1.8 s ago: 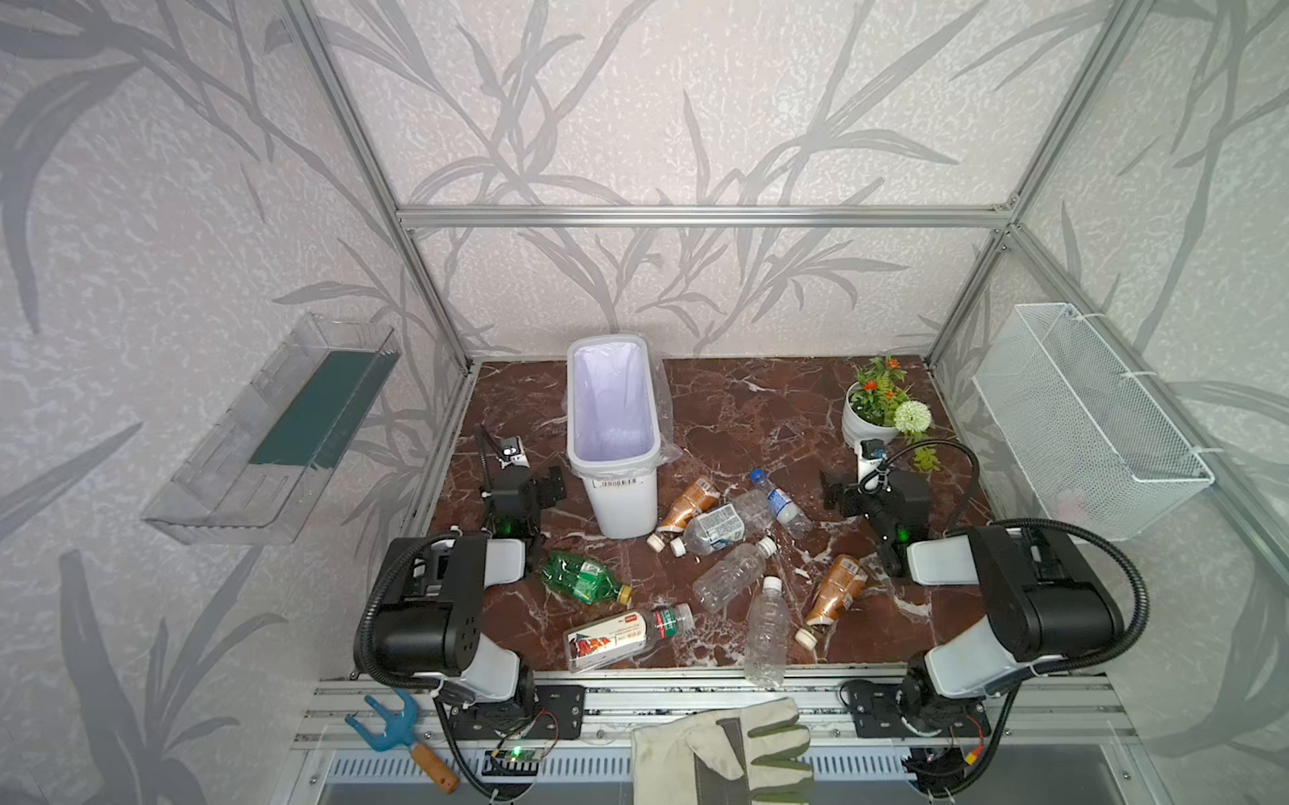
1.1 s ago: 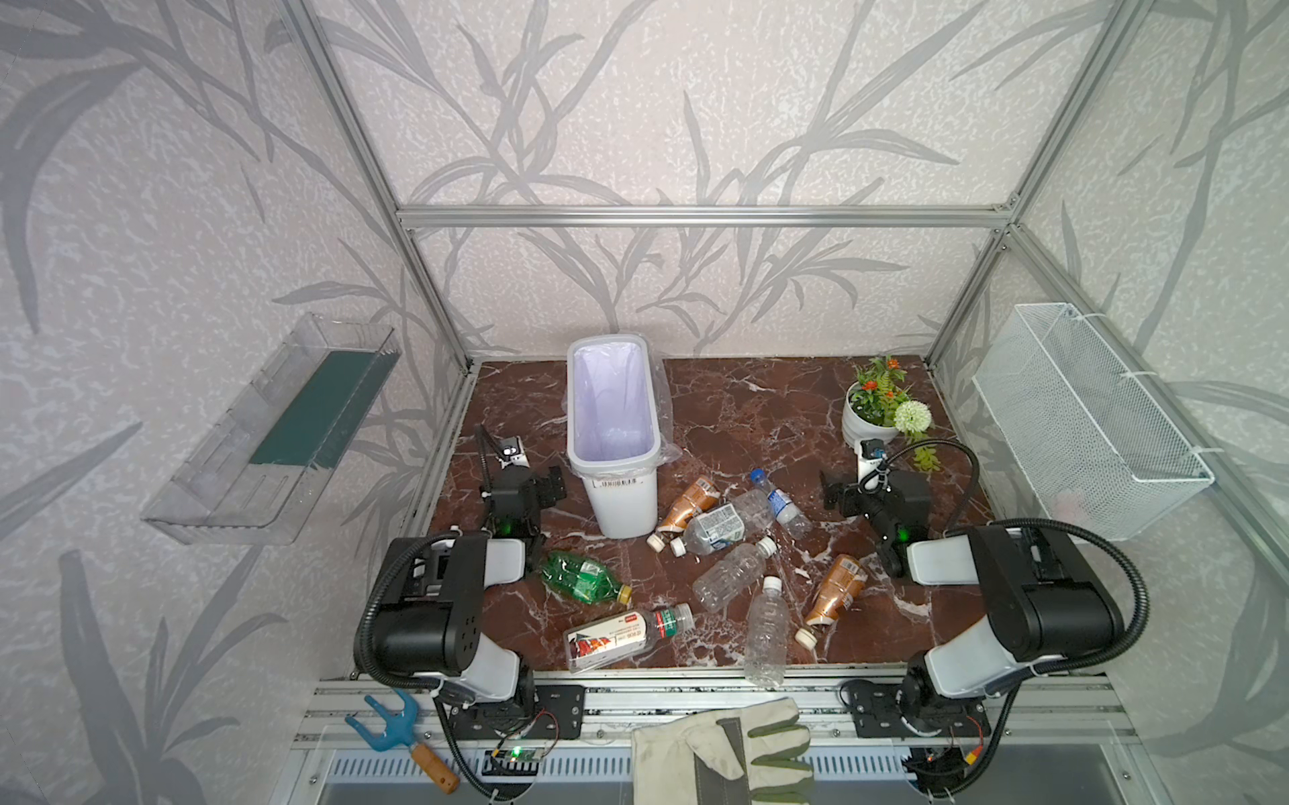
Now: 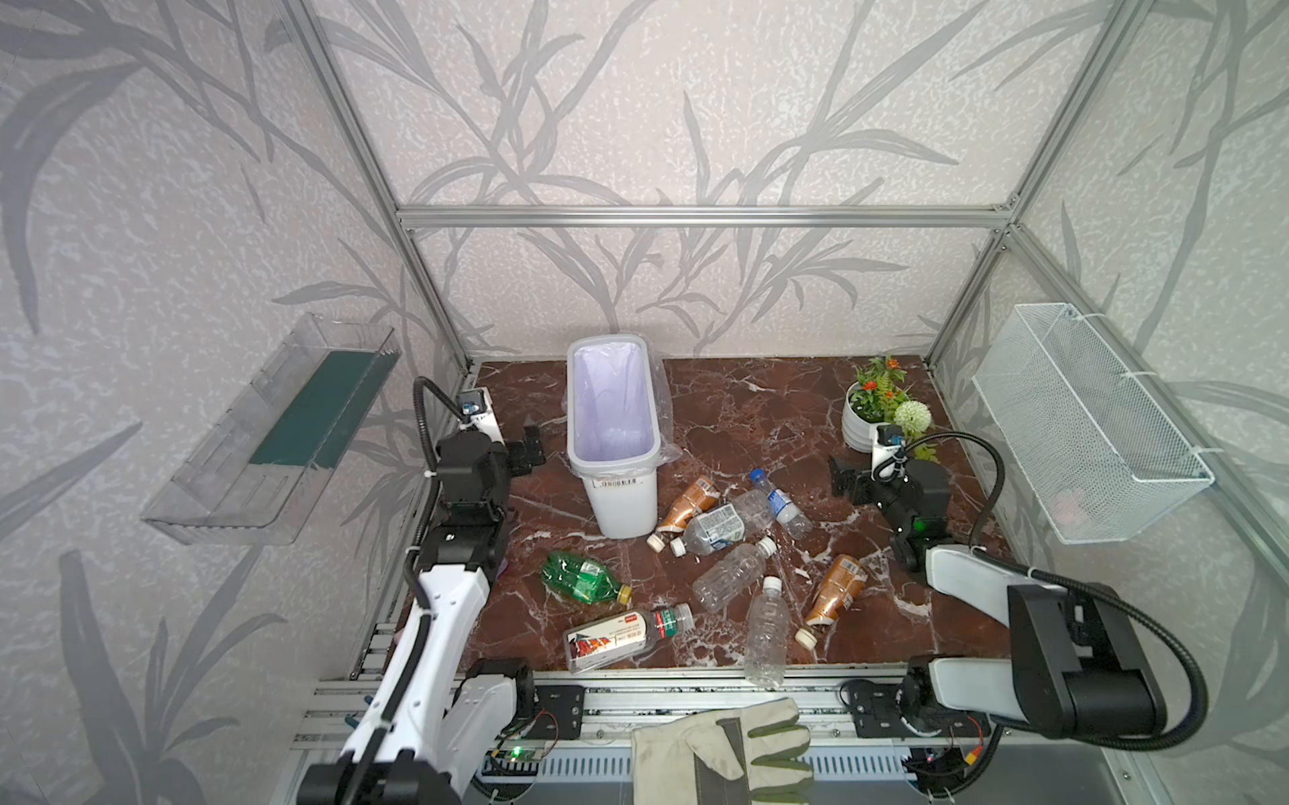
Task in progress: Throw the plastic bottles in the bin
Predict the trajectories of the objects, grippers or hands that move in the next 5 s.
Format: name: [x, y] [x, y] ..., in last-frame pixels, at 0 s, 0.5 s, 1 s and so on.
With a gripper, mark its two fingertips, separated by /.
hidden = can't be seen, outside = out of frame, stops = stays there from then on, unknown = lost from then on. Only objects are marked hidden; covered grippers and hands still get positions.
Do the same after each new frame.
red-labelled white-capped bottle: [626, 636] [626, 636] [626, 636] [626, 636] [626, 636] [626, 636] [626, 637] [626, 642] [628, 645] [643, 625] [661, 574]
robot's left gripper: [472, 427]/[531, 419] [521, 474]/[574, 485] [566, 445]/[615, 472] [650, 552]/[680, 588] [638, 597]/[674, 629] [622, 602]/[664, 634] [619, 615]/[662, 646] [624, 617]/[664, 645] [641, 613]/[666, 632] [651, 600]/[673, 619] [681, 529]/[706, 548]

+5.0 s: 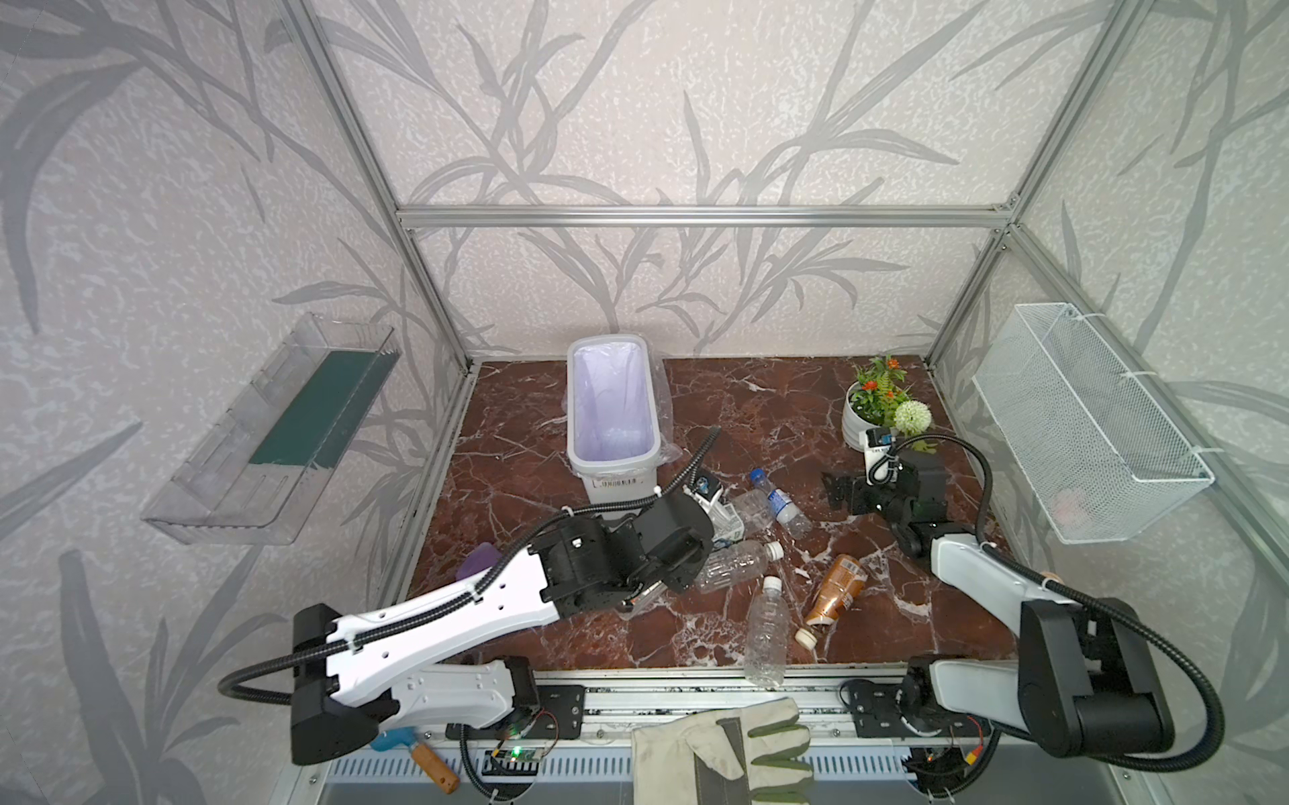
red-labelled white-capped bottle: [661, 570] [642, 447] [618, 372] [610, 387] [612, 443] hidden hidden [626, 445] [626, 445] [626, 445] hidden
clear bottle with pale blue label: [725, 525] [725, 525] [725, 525] [725, 525] [725, 525] [725, 525] [725, 525] [725, 525] [725, 525] [723, 527] [740, 468]
robot's left gripper: [680, 526]/[704, 545] [642, 414]/[675, 437] [588, 324]/[625, 335] [582, 344]/[642, 346] [552, 337]/[629, 356] [677, 400]/[729, 440] [728, 461]/[764, 503] [728, 490]/[757, 527] [724, 501]/[749, 532] [727, 509]/[745, 530] [734, 470]/[754, 492]
robot's right gripper: [823, 475]/[866, 468] [824, 472]/[867, 466] [828, 471]/[872, 465] [835, 467]/[881, 461] [834, 459]/[879, 455] [820, 459]/[863, 456] [849, 471]/[898, 472] stops

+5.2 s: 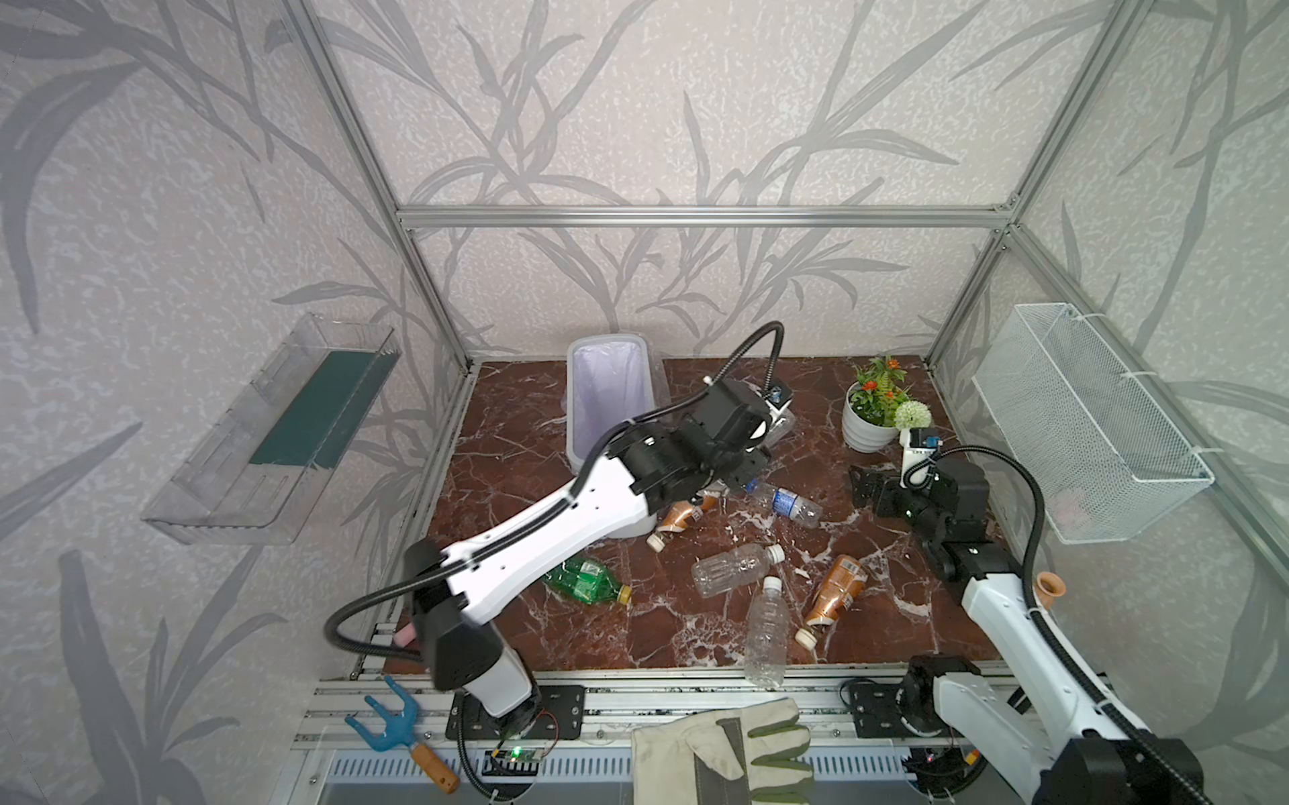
clear bottle with pale blue label: [747, 445] [655, 376] [622, 402] hidden [622, 439] stops
small blue-capped bottle: [786, 503] [786, 503] [786, 503] [786, 503] [786, 503] [786, 503] [786, 503] [785, 489] [780, 436] [707, 387] [606, 410]
robot's left gripper: [736, 426]/[760, 450] [638, 360]/[680, 381] [585, 347]/[651, 357] [561, 349]/[636, 368] [486, 410]/[559, 402] [421, 471]/[489, 439] [432, 479]/[494, 445] [435, 481]/[495, 446] [435, 493]/[493, 457] [440, 505]/[495, 468] [451, 502]/[505, 467]
robot's right gripper: [851, 468]/[898, 469] [851, 468]/[896, 470] [854, 466]/[899, 469] [853, 471]/[898, 474] [796, 475]/[833, 462] [773, 506]/[800, 484] [769, 510]/[790, 489] [774, 507]/[787, 494] [769, 433]/[782, 426] [702, 383]/[714, 374] [604, 387]/[649, 359]

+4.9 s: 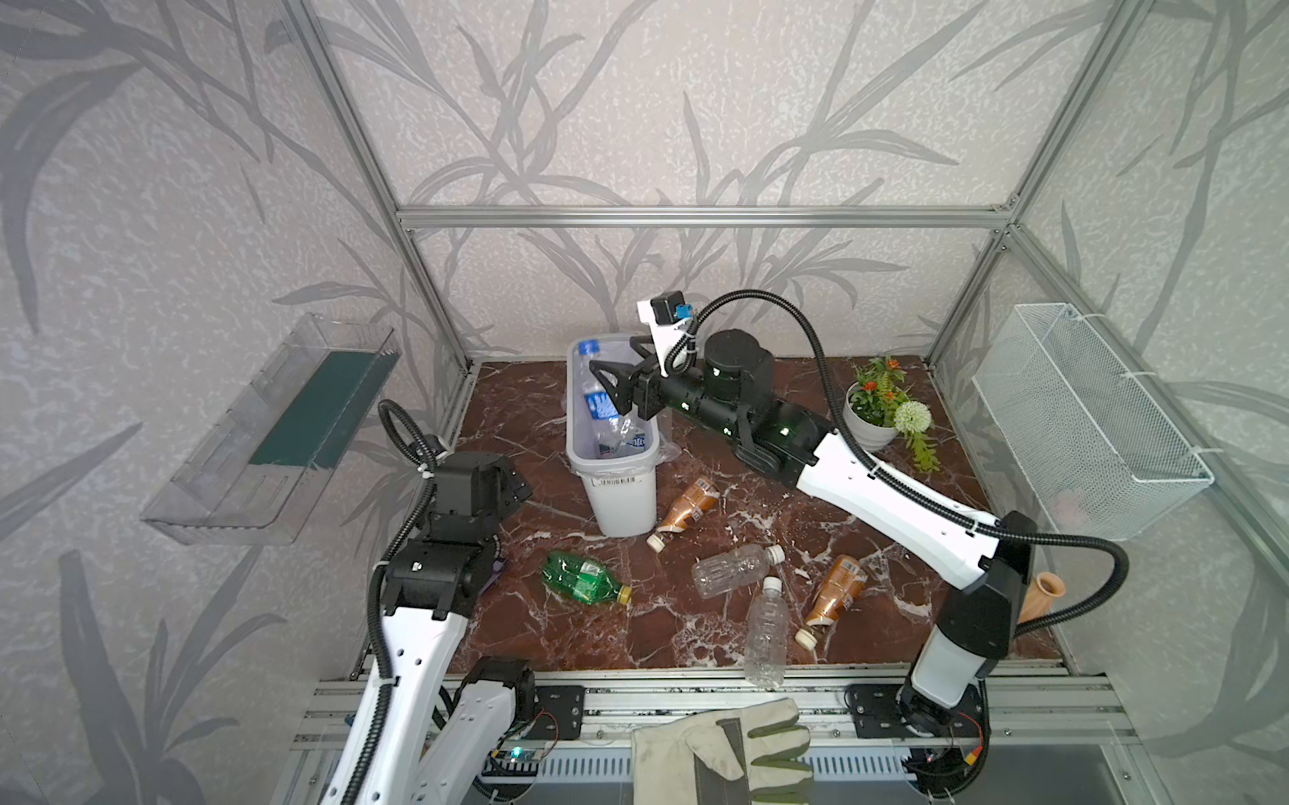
small blue-capped bottle: [604, 400] [610, 437] stops
brown coffee bottle: [832, 598] [832, 598] [832, 598] [832, 598] [832, 598] [828, 598] [826, 586] [804, 441] [672, 356] [608, 421] [600, 441]
robot's right gripper: [591, 365]/[628, 342] [688, 367]/[742, 333] [771, 444]/[824, 427] [851, 519]/[904, 539] [840, 564]/[883, 588] [823, 572]/[857, 593] [824, 552]/[847, 567] [813, 405]/[836, 410] [666, 329]/[694, 317] [611, 354]/[665, 321] [738, 365]/[800, 341]

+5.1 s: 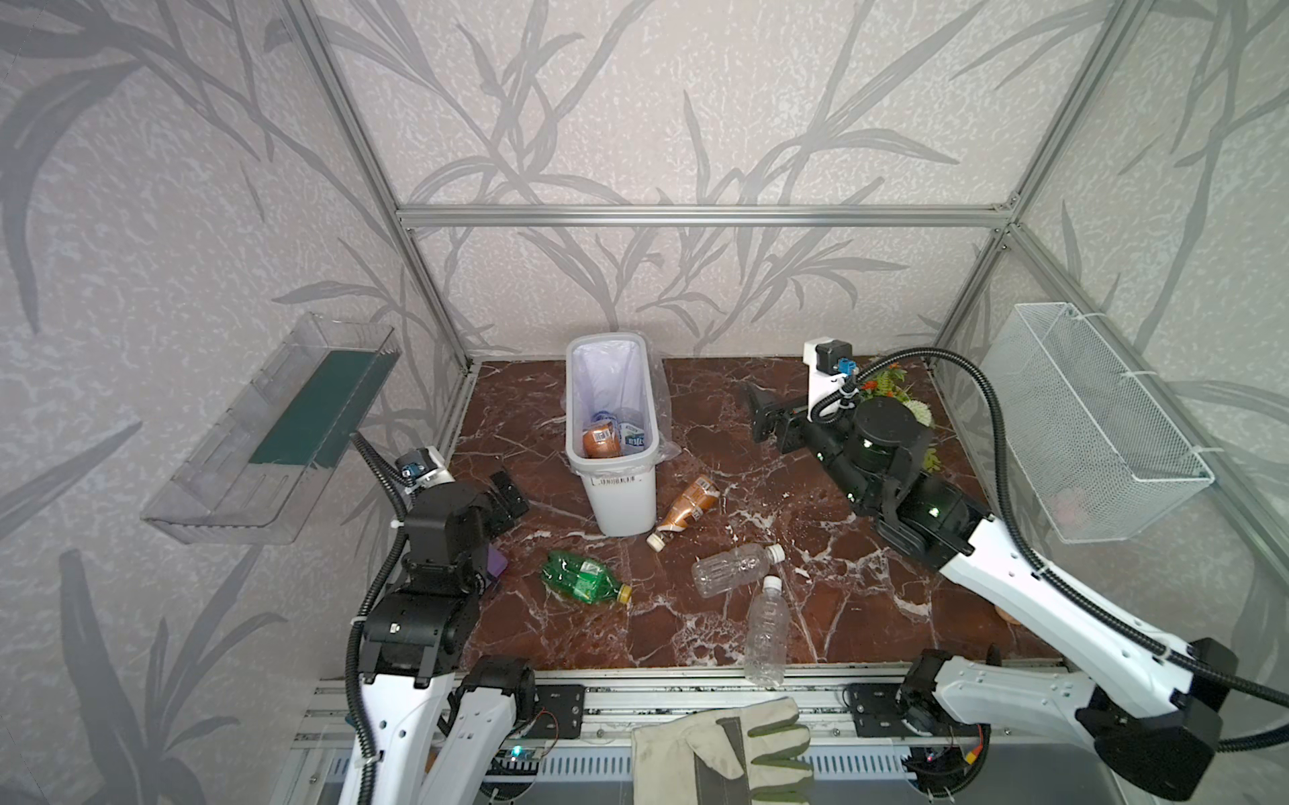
brown coffee bottle: [687, 509] [687, 509] [687, 509] [687, 512] [712, 485] [753, 419] [755, 396] [635, 392] [614, 360] [608, 397] [610, 405]
robot's right gripper: [746, 384]/[803, 368] [711, 455]/[752, 464] [684, 491]/[721, 505] [674, 488]/[703, 500] [706, 466]/[725, 476] [756, 387]/[775, 390] [743, 378]/[769, 364] [599, 399]/[634, 364] [591, 340]/[643, 312] [634, 340]/[693, 306] [774, 417]/[825, 414]

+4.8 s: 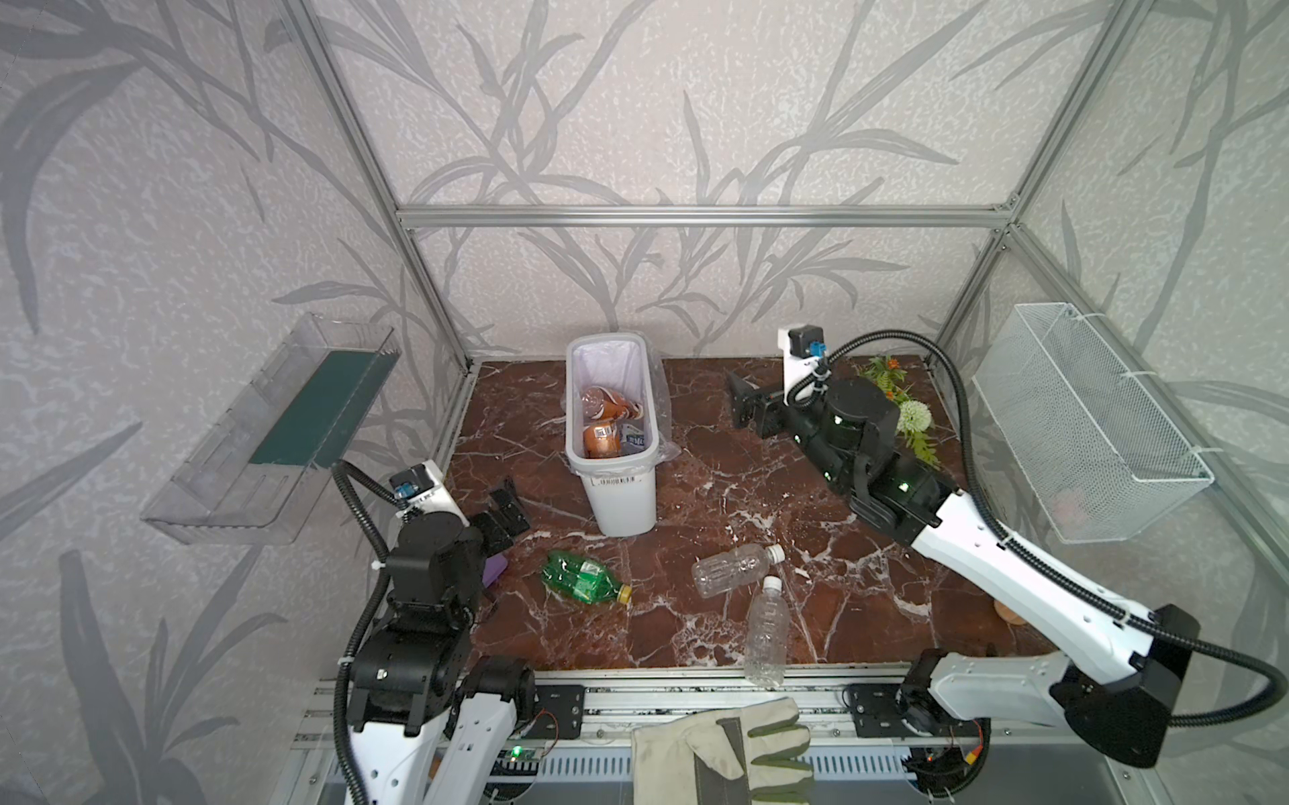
tall clear white-capped bottle: [767, 634] [767, 634] [767, 634] [767, 634] [767, 634] [767, 634] [769, 631] [766, 620] [720, 549] [667, 469] [615, 403]
robot's left gripper: [450, 507]/[508, 480] [460, 491]/[520, 472] [562, 469]/[620, 479] [702, 503]/[758, 535] [742, 581]/[793, 612] [747, 629]/[794, 658] [756, 621]/[798, 646] [762, 620]/[789, 638] [725, 493]/[759, 513] [659, 429]/[696, 453] [569, 383]/[627, 391]
robot's right gripper: [727, 373]/[783, 356] [813, 462]/[861, 473] [822, 482]/[869, 497] [836, 483]/[882, 501] [842, 494]/[888, 510] [846, 512]/[895, 523] [850, 510]/[899, 520] [851, 510]/[901, 521] [847, 505]/[894, 515] [825, 507]/[870, 510] [831, 494]/[876, 498]

